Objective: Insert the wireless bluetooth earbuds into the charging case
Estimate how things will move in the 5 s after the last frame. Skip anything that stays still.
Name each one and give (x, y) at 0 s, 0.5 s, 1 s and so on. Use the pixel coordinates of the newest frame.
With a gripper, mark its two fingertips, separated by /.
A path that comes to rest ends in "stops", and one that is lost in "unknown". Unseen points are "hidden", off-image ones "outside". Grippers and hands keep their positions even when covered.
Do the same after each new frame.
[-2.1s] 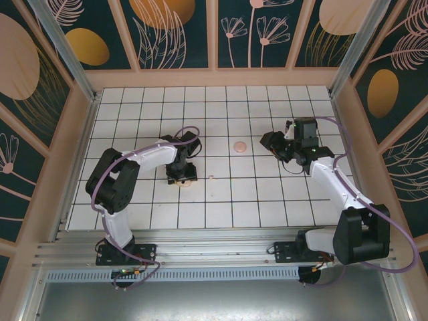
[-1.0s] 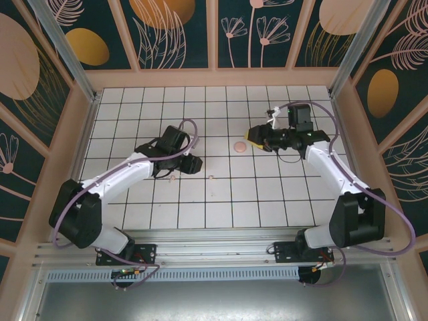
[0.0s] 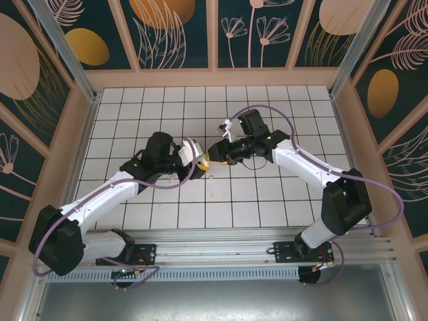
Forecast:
pink earbud charging case: (205, 161) (205, 161) (205, 160) (215, 152) (221, 152) (221, 161) (218, 165) (214, 169) (217, 167) (219, 166) (222, 165)
robot's left gripper: (201, 157)/(206, 167) (203, 155)/(207, 166) (201, 151)/(208, 168) (198, 148)/(206, 166) (202, 146)/(205, 160) (206, 151)/(206, 167) (210, 160)/(208, 173) (210, 164)/(209, 169) (218, 167)/(218, 171) (221, 164)/(221, 169) (221, 165)/(221, 169)
robot's right gripper: (206, 159)/(212, 161) (204, 161)/(209, 162) (205, 159)/(208, 159) (217, 154)/(219, 154) (224, 157)/(226, 155) (225, 165)/(226, 162) (218, 170)/(218, 167) (216, 171)/(216, 166) (229, 173)/(233, 159) (224, 173)/(227, 160) (225, 168)/(225, 163)

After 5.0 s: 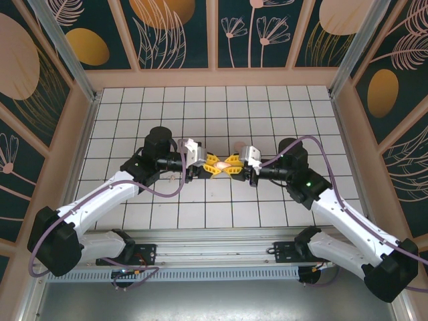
robot's right gripper: (225, 168)/(225, 163) (225, 166)/(225, 162) (225, 167)/(226, 158) (229, 154)/(233, 143) (228, 162)/(232, 147) (227, 163)/(231, 148) (227, 160)/(231, 145) (229, 153)/(235, 138) stops

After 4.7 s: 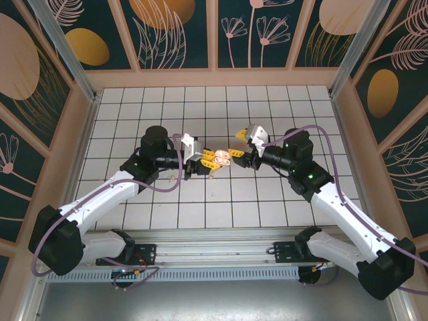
robot's right gripper: (229, 150)/(236, 136) (230, 152)/(237, 138) (230, 154)/(236, 140) (231, 159)/(234, 144) (224, 162)/(225, 150) (223, 160)/(223, 156) (225, 162)/(225, 158) stops

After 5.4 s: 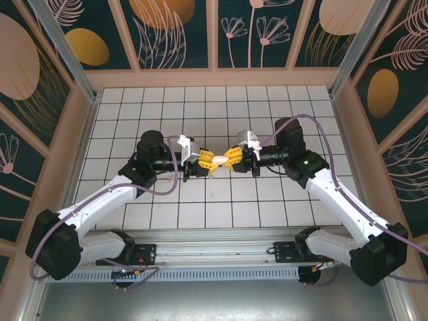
pink earbud charging case: (220, 160) (220, 159) (220, 160) (220, 160) (206, 155) (184, 146) (174, 142) (172, 139) (169, 137) stops
robot's left gripper: (217, 161)/(218, 166) (218, 161)/(218, 165) (217, 163)/(217, 167) (217, 163)/(217, 167) (203, 153)/(204, 157) (182, 151)/(183, 153) (174, 147)/(175, 149) (171, 144)/(173, 145) (168, 142)/(170, 144) stops
robot's right gripper: (225, 163)/(225, 159) (224, 164)/(225, 154) (226, 158)/(227, 147) (226, 156)/(228, 144) (227, 144)/(232, 135) (221, 139)/(228, 136) (222, 152)/(230, 154) (208, 169)/(217, 169) (208, 174)/(217, 174) (207, 178)/(215, 178) (204, 181)/(213, 181)

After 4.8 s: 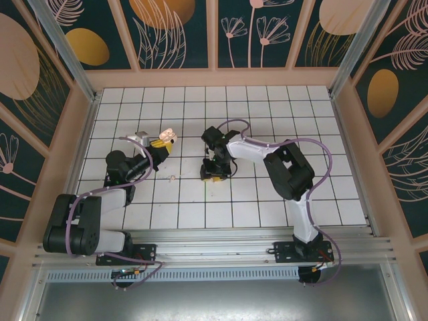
small pink earbud: (211, 179) (210, 179) (209, 179) (209, 179) (210, 179) (210, 179) (211, 179) (211, 174) (209, 163) (206, 151) (201, 137)
robot's right gripper: (205, 180)/(214, 180) (205, 173)/(213, 174) (207, 175)/(214, 175) (207, 176)/(213, 176) (207, 178)/(212, 177) (209, 178)/(213, 177) (208, 178)/(214, 178) (210, 178)/(214, 178) (214, 174)/(217, 174) (210, 146)/(213, 147) (203, 129)/(205, 130)

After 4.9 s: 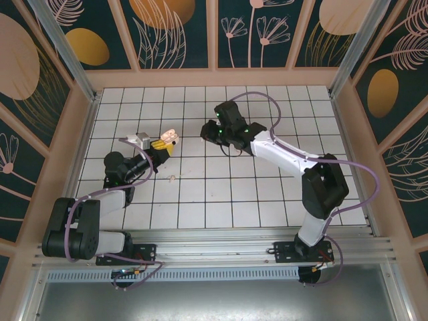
small pink earbud: (203, 140) (195, 126) (182, 127) (179, 129) (178, 131) (177, 133) (177, 134) (176, 137) stops
robot's right gripper: (204, 133)/(207, 134) (196, 118)/(199, 119) (181, 118)/(184, 118) (180, 123)/(183, 123) (179, 126)/(182, 125) (178, 127)/(181, 127) (178, 127)/(181, 127) (177, 130)/(180, 130) stops

